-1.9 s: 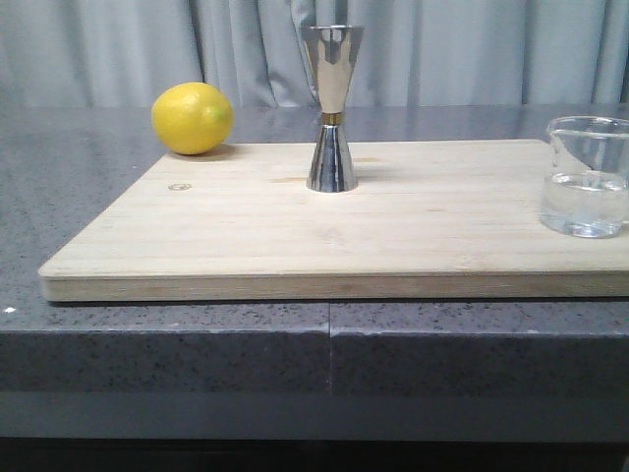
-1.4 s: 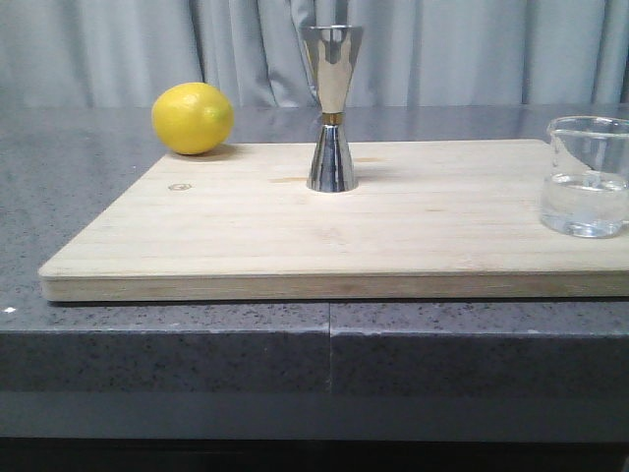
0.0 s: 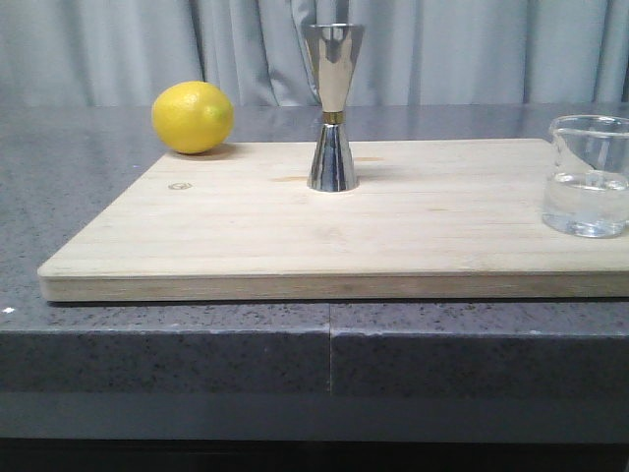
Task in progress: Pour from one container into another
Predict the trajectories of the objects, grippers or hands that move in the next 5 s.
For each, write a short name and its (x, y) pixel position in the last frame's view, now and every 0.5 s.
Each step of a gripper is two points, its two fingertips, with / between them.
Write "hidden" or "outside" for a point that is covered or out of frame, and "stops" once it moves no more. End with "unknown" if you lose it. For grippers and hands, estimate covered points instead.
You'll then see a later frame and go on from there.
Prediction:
steel double-cone jigger: (332, 106) (332, 106) (332, 106) (332, 106) (332, 106) (332, 106) (332, 106) (333, 106) (334, 106) (339, 104) (345, 96)
robot's left gripper: outside outside outside (77, 5)/outside (236, 93)/(294, 87) (302, 103)/(357, 102) (334, 123)/(385, 122) (350, 135)/(390, 136) (352, 135)/(385, 135) (360, 134)/(378, 134) (365, 112)/(381, 112)

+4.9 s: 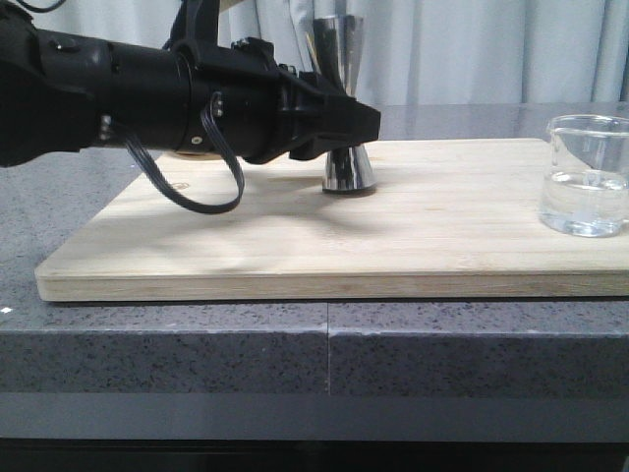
steel double-cone jigger: (344, 102) (350, 70) (355, 60) (361, 65) (369, 68) (385, 67) (385, 72) stops
robot's left gripper: (364, 125)/(380, 125) (374, 68)/(390, 67) (387, 76)/(403, 74) (392, 85)/(408, 84) (397, 97)/(412, 96) (417, 93)/(431, 92) (416, 98)/(431, 98) stops
robot's right gripper: outside outside outside (566, 187)/outside (544, 192)/(621, 170) (554, 165)/outside (542, 165)/(620, 148) (513, 189)/(587, 173) (511, 178)/(586, 163) (514, 179)/(584, 165) (528, 176)/(573, 167)

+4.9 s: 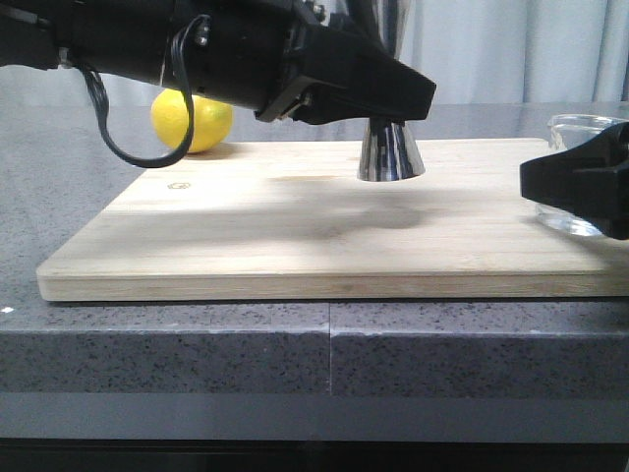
steel double-cone jigger: (385, 76) (385, 77) (382, 90) (383, 100) (384, 110) (387, 110) (387, 110) (389, 108) stops
small clear glass beaker: (584, 175) (582, 171) (545, 93) hidden hidden hidden hidden hidden hidden hidden hidden
robot's left gripper: (417, 100)/(430, 100) (417, 100)/(430, 100) (416, 117)/(429, 119) (408, 140)/(419, 143) (415, 146)/(427, 149) (417, 146)/(429, 149) (417, 146)/(429, 149) (420, 144)/(431, 147) stops
robot's right gripper: (528, 177)/(573, 168) (527, 171)/(572, 162) (499, 97)/(542, 87) outside outside outside outside outside outside outside outside

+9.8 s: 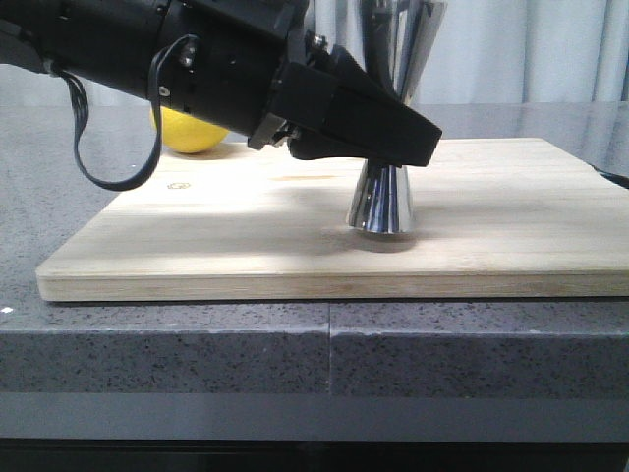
small clear glass beaker: hidden hidden hidden hidden (536, 2) (500, 63) (493, 104) (491, 127) stops
robot's right gripper: outside outside outside outside outside (463, 73)/(497, 63) (451, 121)/(484, 112) (454, 134)/(487, 127) (449, 135)/(482, 128) (445, 146)/(490, 136) (451, 102)/(503, 92)

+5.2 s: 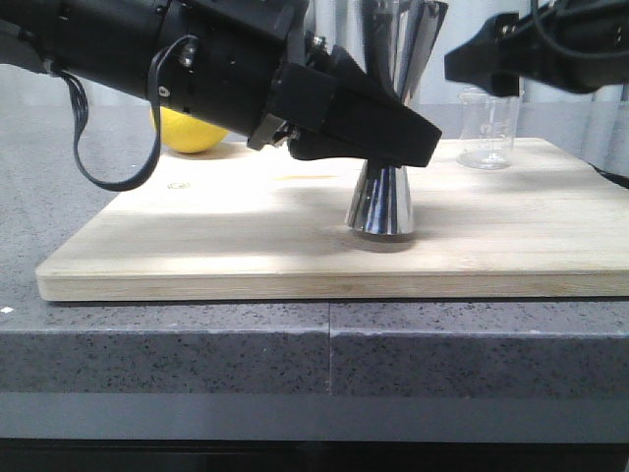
steel double-cone jigger: (392, 113) (371, 86) (315, 53) (287, 59) (292, 94) (293, 101) stops
robot's left gripper: (422, 145)/(432, 148) (410, 100)/(420, 101) (327, 71)/(334, 73) (316, 83)/(322, 86) (319, 120)/(325, 123) (319, 119)/(325, 122) (319, 119)/(325, 122) (318, 119)/(325, 123) stops
robot's right gripper: (459, 61)/(513, 50) outside outside outside stops

